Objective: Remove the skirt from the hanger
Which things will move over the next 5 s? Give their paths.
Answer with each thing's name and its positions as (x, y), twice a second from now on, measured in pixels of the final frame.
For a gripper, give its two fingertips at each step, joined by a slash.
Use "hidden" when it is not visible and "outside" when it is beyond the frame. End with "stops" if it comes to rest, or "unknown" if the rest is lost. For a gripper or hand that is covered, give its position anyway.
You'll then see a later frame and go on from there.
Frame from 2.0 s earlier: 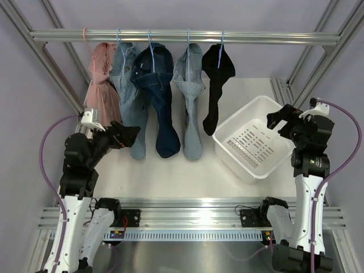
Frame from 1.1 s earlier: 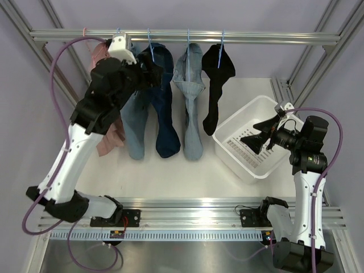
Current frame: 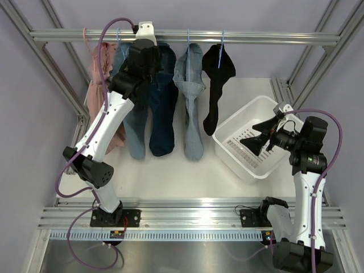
dark blue denim skirt: (159, 96) (158, 99) (154, 108) (152, 129) (150, 148) (150, 152) (154, 149) (163, 154) (168, 161) (171, 161) (172, 160)
light blue wire hanger: (152, 57) (150, 57) (147, 70) (148, 96) (149, 119) (148, 124) (147, 124) (145, 117) (143, 107) (145, 123) (170, 141)
robot's left gripper: (153, 57)/(153, 57) (149, 56)/(149, 56) (146, 57)/(147, 57) (143, 98)/(143, 98) (143, 120)/(143, 120) (142, 127)/(142, 127) (137, 133)/(138, 133) (137, 134)/(137, 134) (139, 113)/(140, 113) (132, 132)/(132, 132) (159, 146)/(159, 146)
robot's right gripper: (241, 140)/(252, 127) (242, 142)/(253, 125) (242, 140)/(250, 121) (215, 125)/(219, 105) (161, 111)/(173, 92) (168, 106)/(175, 97) (175, 90)/(175, 90) (183, 97)/(183, 97) (182, 113)/(182, 113) (185, 135)/(187, 121) (225, 157)/(222, 134)

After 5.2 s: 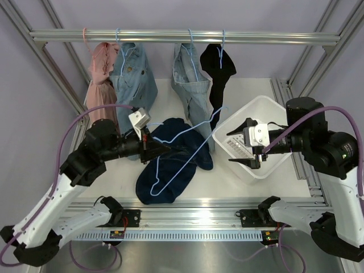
light blue wire hanger: (182, 147) (199, 157) (206, 158) (211, 159) (211, 156) (200, 153) (168, 135) (145, 105) (147, 84) (149, 75) (147, 75)
robot's left gripper: (171, 148)/(171, 148) (198, 154)/(198, 154) (200, 153)/(200, 154) (187, 148)/(194, 166) (193, 148)/(198, 159) (194, 156)/(195, 156) (162, 148)/(162, 148) (138, 112)/(138, 112) (143, 83)/(144, 83) (148, 74)/(148, 74) (140, 85)/(159, 86)
robot's right gripper: (228, 157)/(226, 134) (220, 152)/(218, 131) (217, 149)/(217, 149) (222, 152)/(222, 152) (222, 151)/(222, 151) (222, 155)/(221, 141) (230, 140)/(238, 116) (233, 129)/(248, 115) (234, 138)/(246, 125) (233, 145)/(243, 129) (233, 148)/(242, 131)

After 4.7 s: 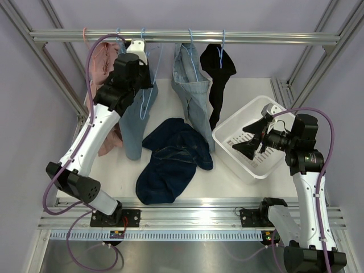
dark blue denim skirt: (172, 160) (172, 160) (172, 160) (172, 160) (172, 160) (172, 160) (170, 162) (172, 159) (191, 161) (207, 152) (237, 122)
robot's left gripper: (148, 76)/(149, 76) (133, 89)/(155, 92) (141, 143)/(157, 150) (170, 160)/(185, 169) (176, 147)/(188, 160) (180, 151)/(180, 151) (183, 157)/(183, 157) (191, 132)/(191, 132) (209, 115)/(209, 116) (199, 102)/(203, 108) (130, 100)/(154, 114)
robot's right gripper: (233, 145)/(243, 129) (234, 151)/(241, 133) (234, 163)/(239, 142) (235, 169)/(239, 149) (235, 171)/(238, 151) (235, 172)/(239, 152) (235, 160)/(236, 137) (214, 170)/(208, 146) (197, 145)/(195, 126) (196, 130)/(196, 129) (245, 75)/(246, 73)

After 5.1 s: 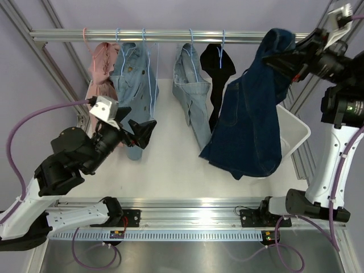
dark blue denim skirt: (250, 111) (263, 111) (252, 136) (254, 142) (254, 141) (257, 139) stops
robot's left gripper: (132, 108)/(156, 120) (124, 125)/(148, 134) (117, 135)/(140, 143) (121, 140)/(143, 148) (124, 146)/(145, 155) (124, 151)/(144, 160) (124, 152)/(144, 160) (124, 152)/(144, 160) (124, 152)/(144, 160) (124, 151)/(144, 160) (123, 148)/(144, 155)
robot's right gripper: (263, 57)/(264, 56) (281, 52)/(282, 51) (248, 113)/(249, 113) (240, 138)/(252, 128) (252, 125)/(266, 115) (255, 133)/(269, 124) (255, 134)/(268, 125) (254, 134)/(267, 125) (254, 135)/(266, 125) (251, 133)/(263, 123) (249, 133)/(260, 121)

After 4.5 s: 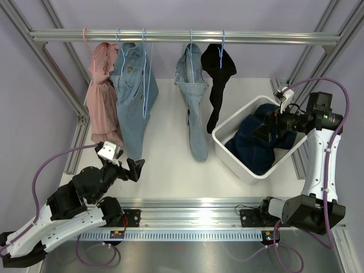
light denim skirt with buttons: (134, 94) (134, 94) (134, 94) (134, 94) (134, 94) (134, 94) (134, 94) (134, 94) (134, 94) (131, 109) (132, 137)
light blue wire hanger: (125, 59) (125, 59) (125, 59) (125, 59) (125, 59) (125, 59) (125, 59) (126, 59) (123, 57) (121, 73) (127, 108)
robot's left gripper: (124, 151)/(144, 160) (123, 147)/(144, 154) (123, 113)/(147, 119) (135, 90)/(161, 95) (120, 73)/(145, 74) (105, 64)/(130, 63) (109, 62)/(129, 61) (126, 68)/(128, 68) (126, 64)/(126, 64) (123, 76)/(123, 76) (127, 118)/(127, 118)
robot's right gripper: (251, 133)/(262, 123) (249, 134)/(260, 122) (246, 139)/(255, 127) (243, 146)/(252, 132) (243, 146)/(252, 132) (242, 147)/(252, 132) (243, 146)/(252, 132) (242, 147)/(251, 132) (245, 145)/(252, 127) (237, 145)/(242, 126) (201, 141)/(208, 121)

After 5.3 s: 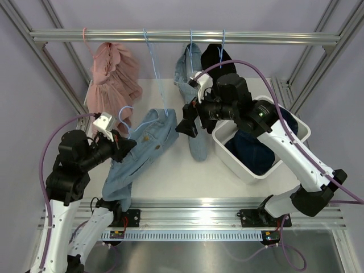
light blue wire hanger: (156, 73) (151, 75) (148, 76) (150, 76) (149, 76) (151, 76) (149, 76) (149, 76) (151, 76) (148, 76) (151, 76)
light denim skirt with buttons: (139, 155) (149, 165) (154, 166) (161, 163) (176, 160) (178, 173) (182, 178) stops
light blue wire hanger: (139, 135) (157, 148) (164, 148) (170, 146) (179, 132) (179, 119) (178, 103) (186, 124) (190, 134) (184, 142) (185, 156)
robot's left gripper: (136, 141)/(136, 141) (152, 156)/(153, 157) (160, 153)/(160, 153) (160, 151)/(160, 151) (161, 146)/(161, 146) (168, 134)/(168, 134) (169, 116)/(169, 116) (175, 136)/(175, 136) (189, 147)/(189, 147) (173, 149)/(173, 149) (179, 160)/(179, 160)
robot's right gripper: (176, 129)/(188, 113) (174, 131)/(187, 120) (183, 141)/(194, 131) (198, 139)/(198, 139) (228, 124)/(228, 124) (213, 140)/(213, 140) (208, 146)/(211, 139) (230, 161)/(233, 142) (237, 174)/(239, 153) (235, 166)/(237, 142) (218, 145)/(215, 121)

